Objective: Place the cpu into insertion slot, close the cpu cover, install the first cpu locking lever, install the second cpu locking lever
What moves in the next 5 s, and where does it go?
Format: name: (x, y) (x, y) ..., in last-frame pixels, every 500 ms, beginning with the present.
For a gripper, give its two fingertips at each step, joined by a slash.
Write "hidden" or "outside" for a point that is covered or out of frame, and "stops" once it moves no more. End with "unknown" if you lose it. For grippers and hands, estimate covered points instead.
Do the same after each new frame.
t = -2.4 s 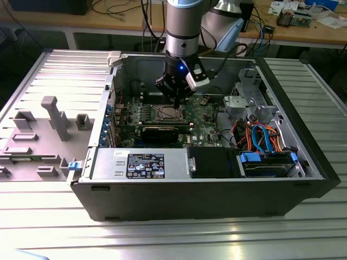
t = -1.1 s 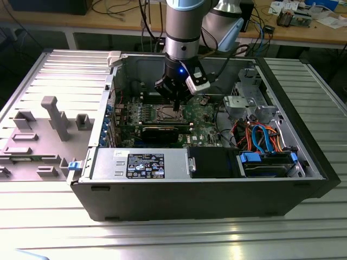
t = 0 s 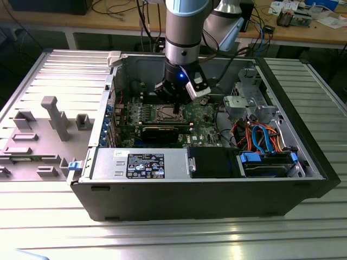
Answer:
gripper: (176, 112)/(176, 112) (176, 114)/(176, 114) (176, 114)/(176, 114) (176, 114)/(176, 114) (176, 115)/(176, 115) (176, 116)/(175, 116) (171, 116)/(171, 116) (170, 117)/(170, 117) (166, 117)/(166, 117) (163, 118)/(163, 118) (163, 118)/(163, 118)

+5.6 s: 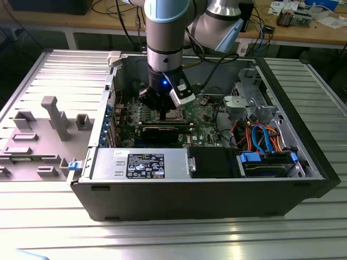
gripper: (163, 118)/(163, 118) (163, 118)/(163, 118) (163, 118)/(163, 118) (161, 119)/(161, 119) (160, 119)/(160, 119) (159, 120)/(159, 120) (158, 120)/(158, 120) stops

